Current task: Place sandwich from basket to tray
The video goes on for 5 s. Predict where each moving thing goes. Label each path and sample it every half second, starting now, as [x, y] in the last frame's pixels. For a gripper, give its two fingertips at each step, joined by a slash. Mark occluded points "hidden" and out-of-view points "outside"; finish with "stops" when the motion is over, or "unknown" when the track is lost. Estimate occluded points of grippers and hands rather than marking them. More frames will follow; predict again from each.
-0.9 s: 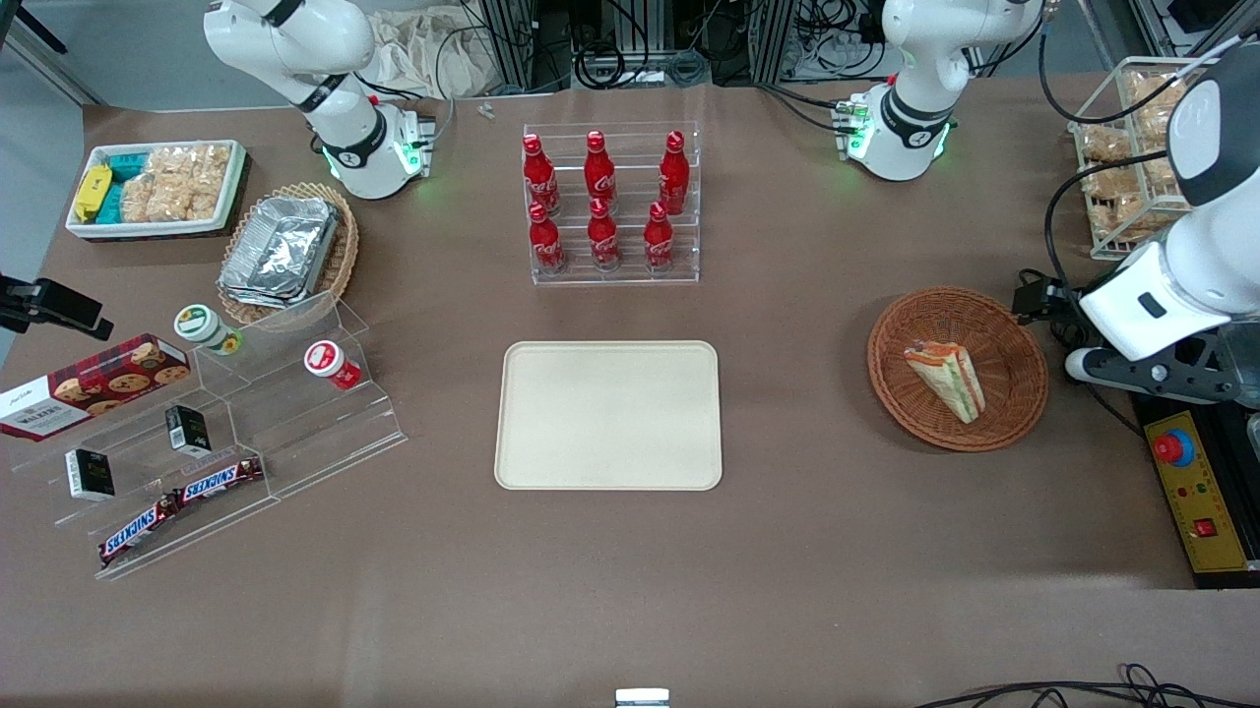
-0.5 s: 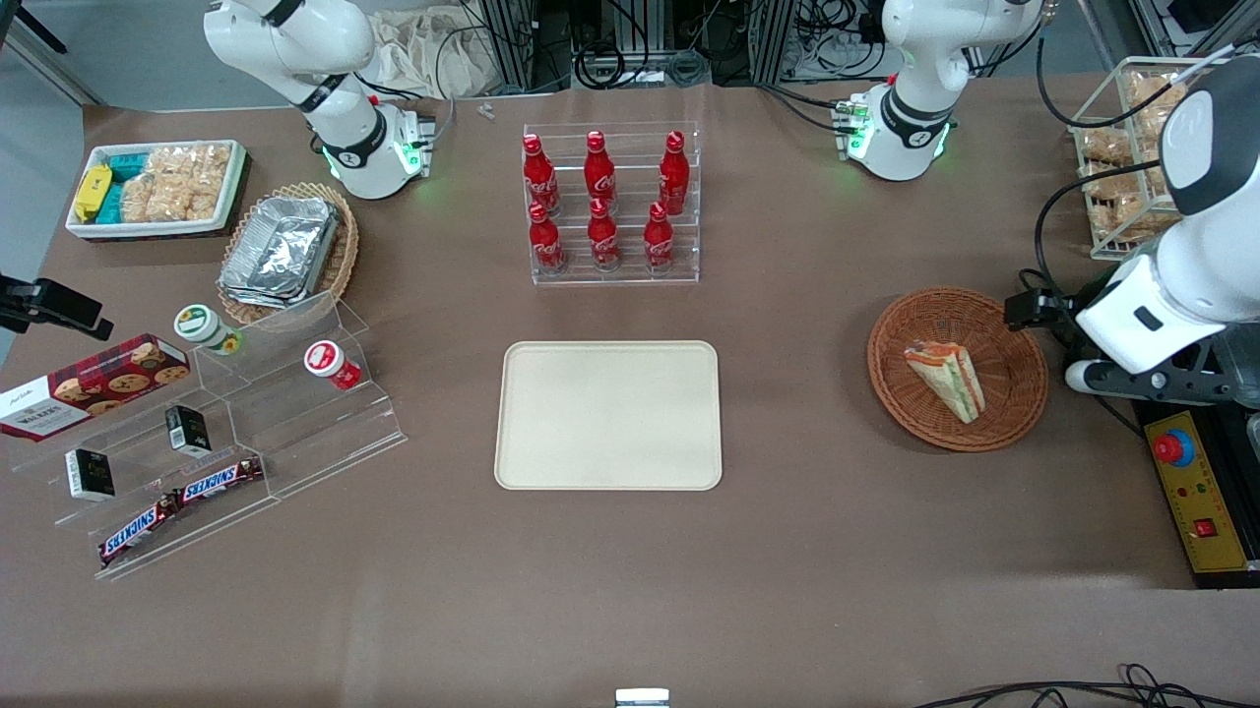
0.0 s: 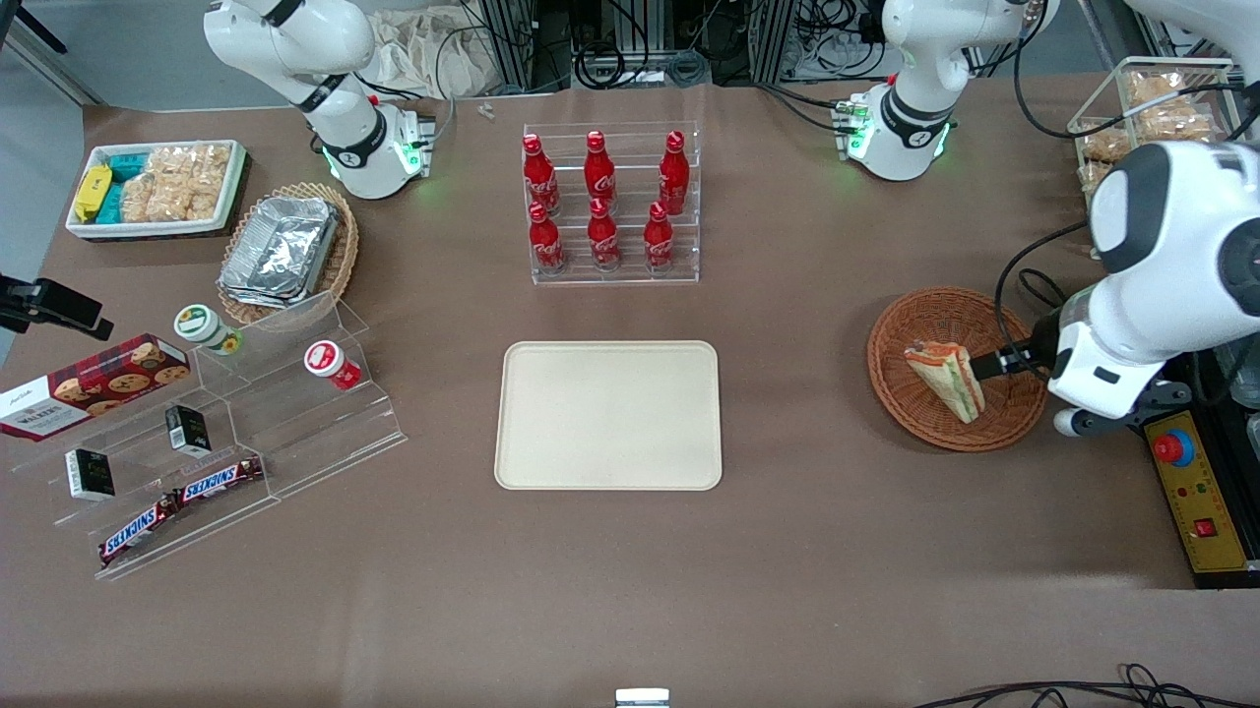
wrapped triangular sandwich: [949, 378] [949, 378] [949, 378] [949, 378] [956, 380] [972, 385] [933, 403] hidden hidden hidden [675, 433]
gripper: [981, 377]/[1043, 355] [944, 396]/[987, 364] [937, 393]/[980, 362] [940, 390]/[982, 360] [932, 395]/[964, 371] [955, 396]/[969, 385] [947, 399]/[958, 393] [733, 411]/[746, 409] [677, 425]/[688, 424] [662, 431]/[681, 428] [680, 447]/[737, 436]

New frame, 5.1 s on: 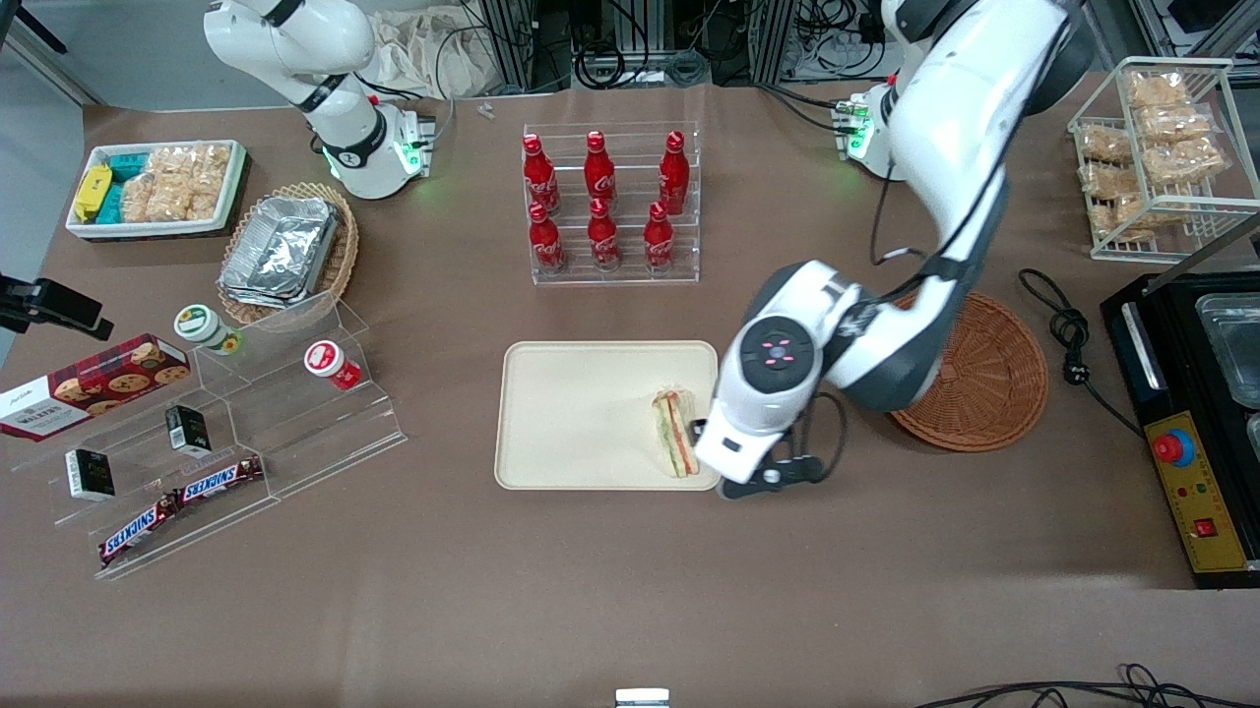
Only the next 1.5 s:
gripper: [714, 451]/[772, 435] [818, 407]/[880, 382] [898, 376]/[965, 354] [949, 359]/[1020, 346]

